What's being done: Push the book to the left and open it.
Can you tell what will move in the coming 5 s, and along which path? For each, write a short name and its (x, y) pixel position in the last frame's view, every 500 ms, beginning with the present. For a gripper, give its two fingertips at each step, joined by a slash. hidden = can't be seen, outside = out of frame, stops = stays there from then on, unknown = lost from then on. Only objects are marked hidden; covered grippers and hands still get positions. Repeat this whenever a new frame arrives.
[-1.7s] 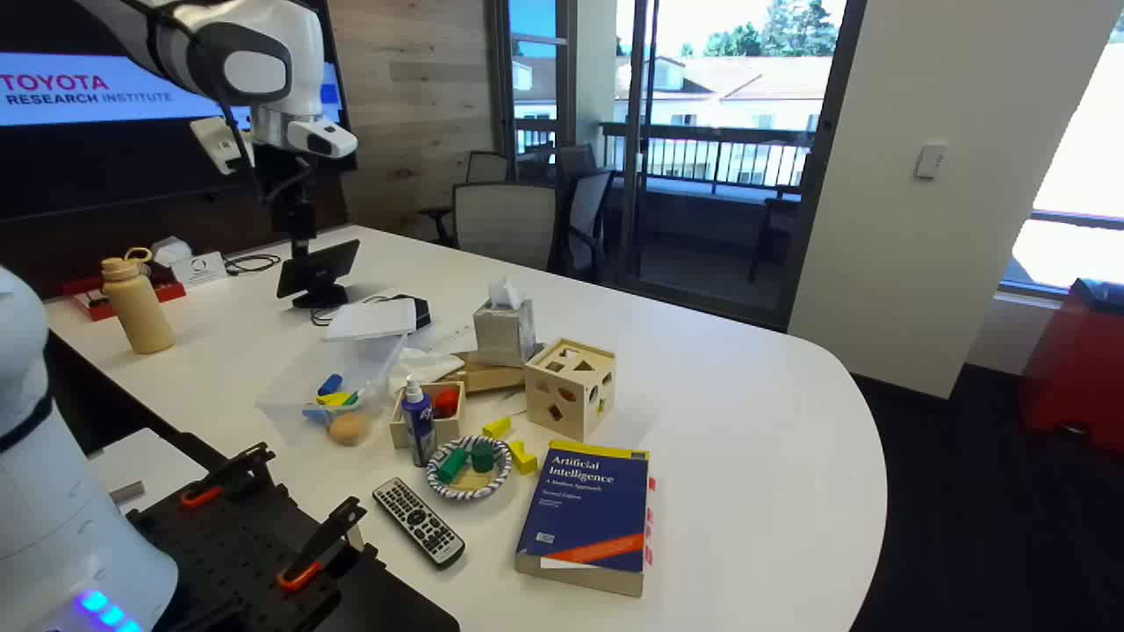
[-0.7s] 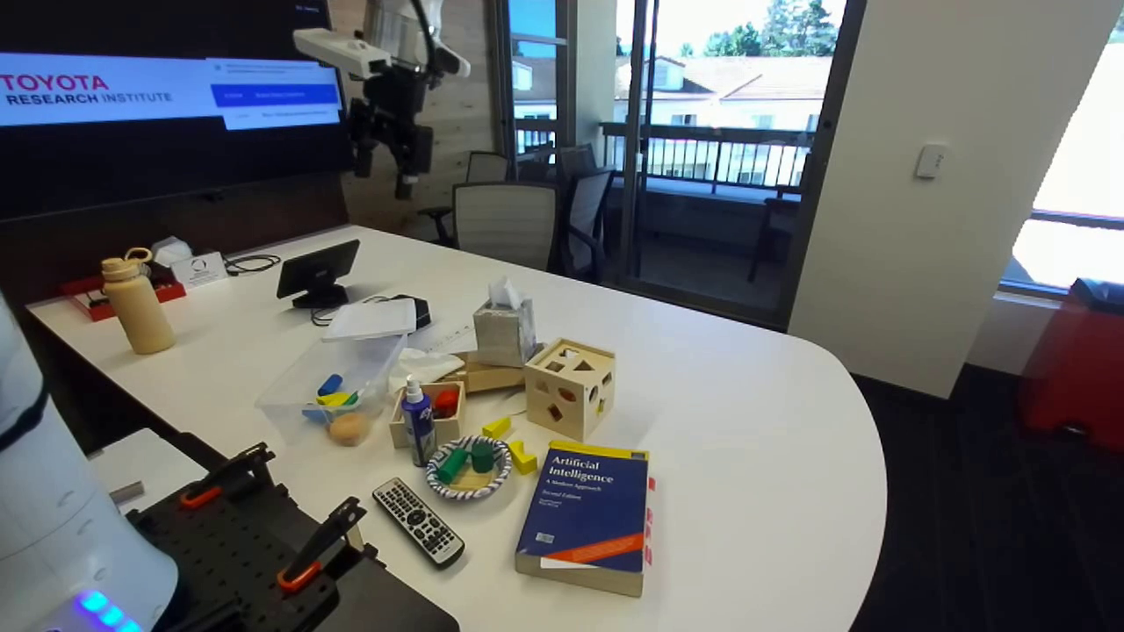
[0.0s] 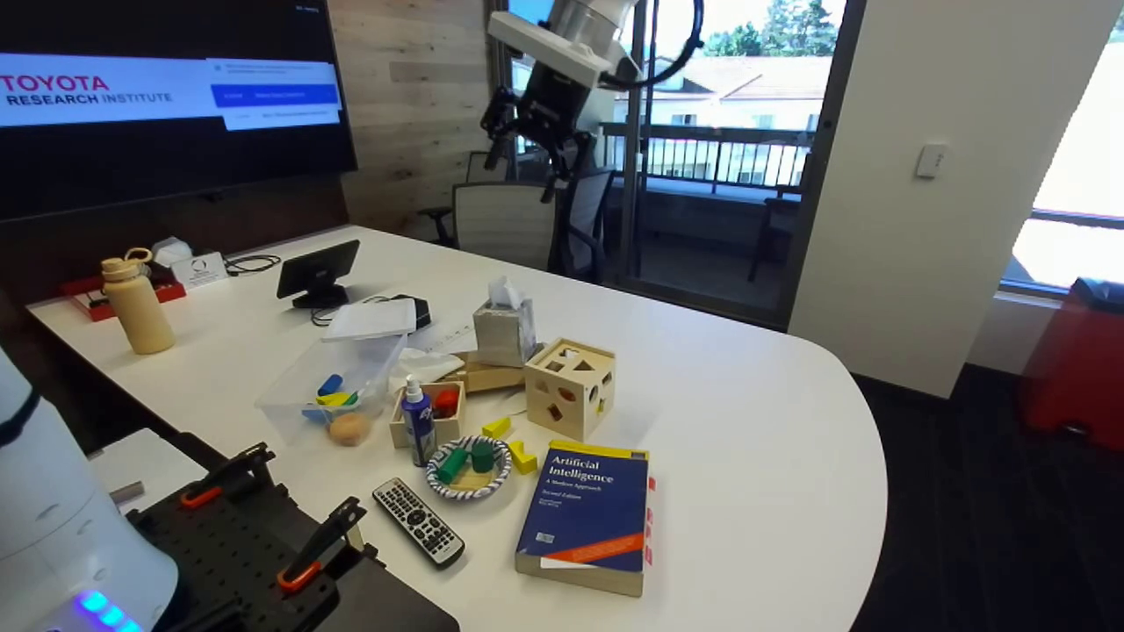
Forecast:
gripper: (544, 202)/(493, 173) (640, 264)/(593, 228) (694, 360)/(649, 319) (685, 450)/(645, 404) (674, 504)/(636, 455) (669, 526)/(632, 474) (653, 546)/(620, 491) (641, 557)/(611, 500) (632, 558)/(605, 499) stops

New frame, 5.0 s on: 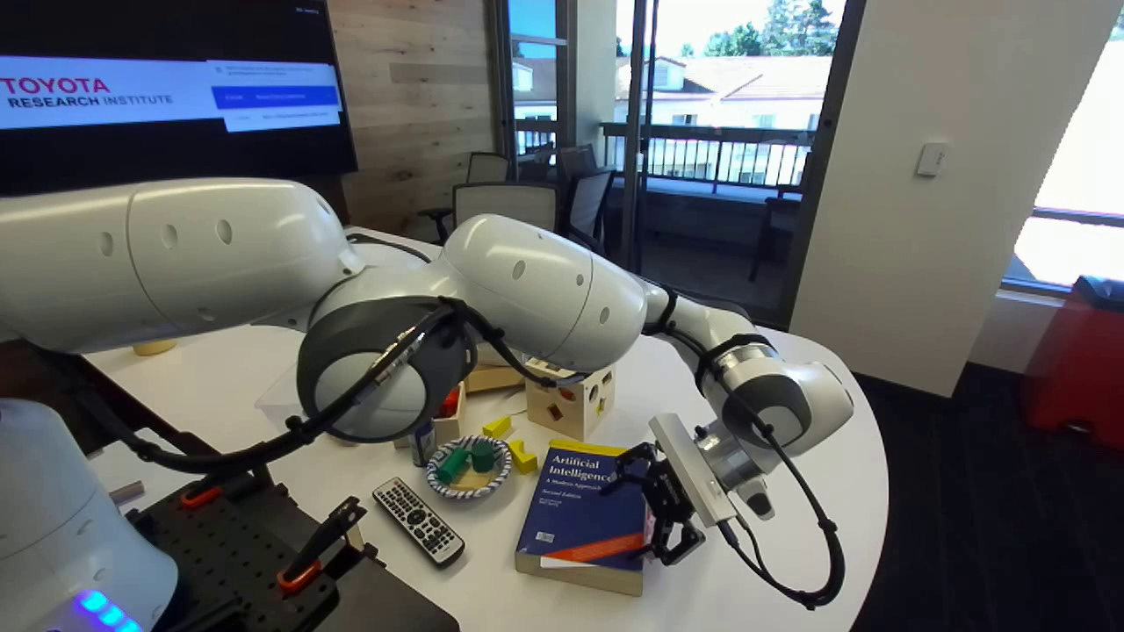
blue textbook: (585, 516) (585, 516) (585, 516) (585, 516) (585, 516) (579, 515) (570, 513) (566, 512) (563, 510) stops
gripper: (631, 558)/(604, 498) (641, 548)/(613, 490) (655, 526)/(624, 474) (666, 517)/(633, 470) (654, 524)/(622, 477) (645, 525)/(614, 477) (628, 524)/(598, 475) (617, 523)/(588, 473) (609, 520)/(580, 469) (600, 512)/(574, 461) (592, 502)/(567, 451)

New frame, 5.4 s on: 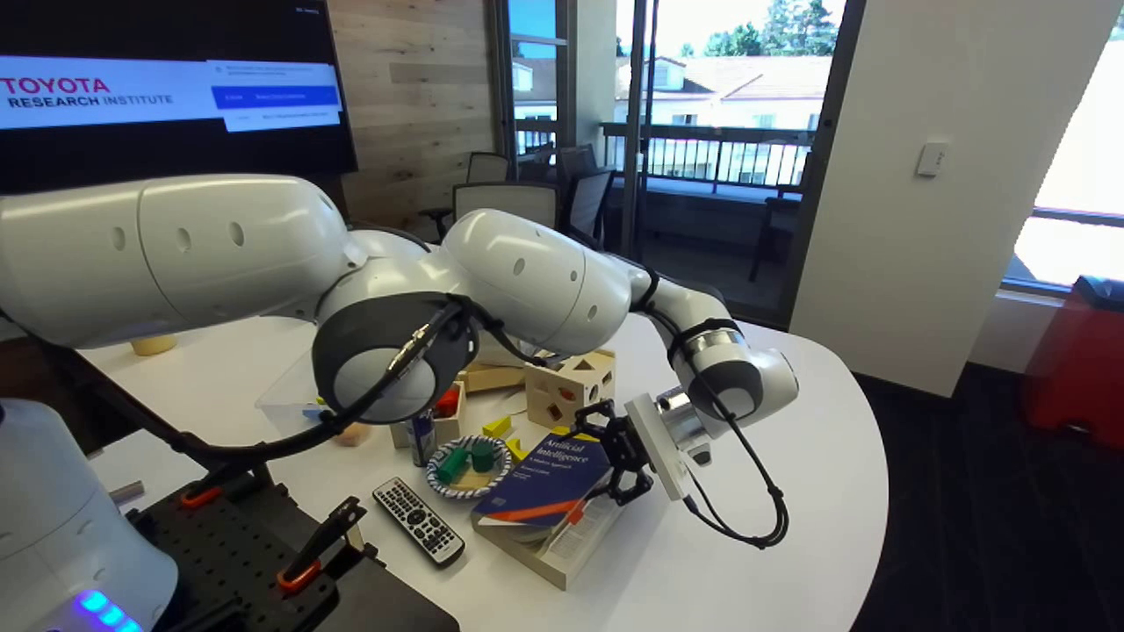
blue textbook: (559, 506) (557, 505) (557, 503) (556, 501) (555, 500) (554, 499) (552, 499) (551, 499) (549, 497) (541, 489) (532, 478)
gripper: (586, 496)/(562, 445) (583, 489)/(557, 440) (580, 480)/(554, 432) (575, 472)/(549, 427) (578, 470)/(550, 426) (576, 469)/(548, 425) (564, 472)/(537, 428) (553, 468)/(527, 425) (536, 466)/(511, 426) (508, 465)/(485, 427) (476, 463)/(453, 424)

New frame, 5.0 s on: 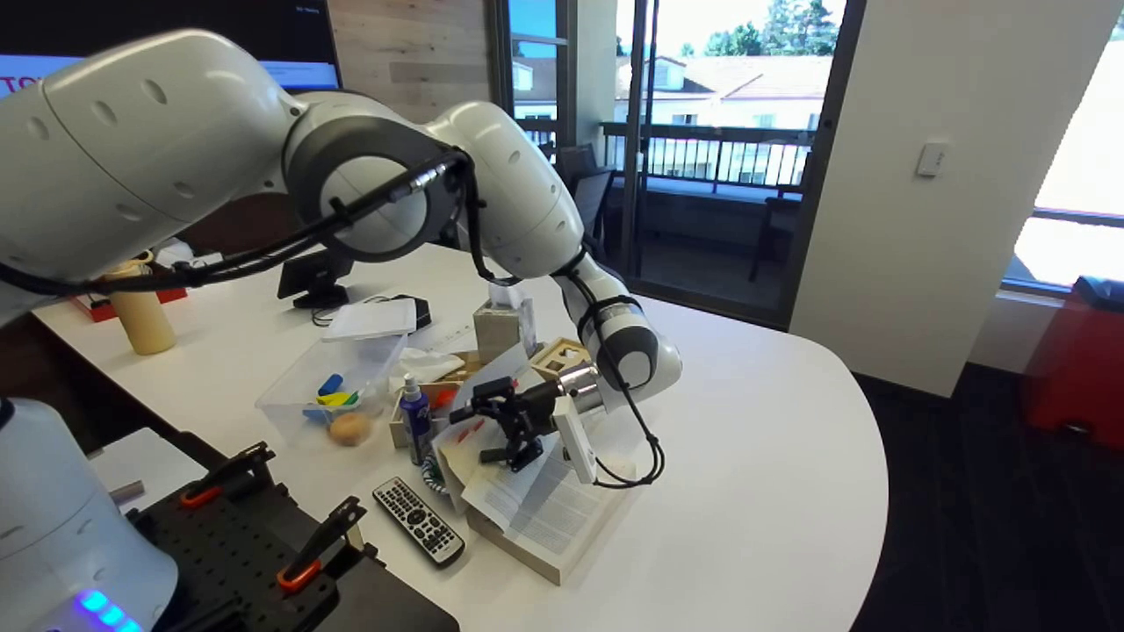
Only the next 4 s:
gripper: (476, 463)/(453, 424) (452, 468)/(430, 428) (443, 474)/(419, 436) (448, 472)/(422, 435) (455, 469)/(422, 438) (450, 454)/(415, 423) (454, 442)/(419, 411) (480, 432)/(448, 399) (536, 391)/(502, 358)

